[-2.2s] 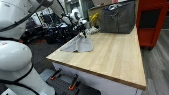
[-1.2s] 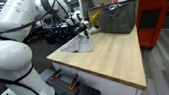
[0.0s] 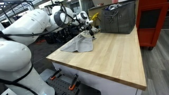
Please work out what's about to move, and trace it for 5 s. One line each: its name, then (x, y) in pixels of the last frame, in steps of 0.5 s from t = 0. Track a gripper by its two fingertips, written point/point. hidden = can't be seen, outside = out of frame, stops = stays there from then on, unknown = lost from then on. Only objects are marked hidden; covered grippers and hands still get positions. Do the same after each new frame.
grey towel: (79, 44) (80, 44) (80, 45) (81, 45) (83, 45) stops
gripper: (94, 38)/(94, 38) (96, 39)/(96, 39) (98, 39)/(98, 39) (100, 39)/(101, 39) (103, 40)/(103, 40) (102, 40)/(103, 40) (99, 39)/(101, 39) (99, 40)/(101, 39) (100, 40)/(101, 39) (101, 40)/(101, 40) (102, 40)/(102, 40)

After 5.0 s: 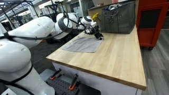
gripper: (102, 40)/(102, 40) (102, 41)/(102, 41) (103, 41)/(103, 41) (103, 41)/(103, 41) (101, 40)/(103, 40) (100, 39)/(104, 39) (105, 38)/(108, 37) (108, 36)/(111, 35) (108, 36)/(111, 35) (117, 34)/(119, 32) (121, 31)/(121, 29)

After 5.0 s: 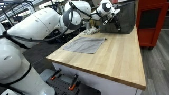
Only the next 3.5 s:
gripper: (121, 31)/(121, 29) (126, 29)/(124, 27) (129, 26)/(125, 26) (134, 21)/(128, 22) (136, 17)/(130, 18) (135, 12)/(128, 14) (129, 7)/(120, 8) (114, 5)/(105, 6)

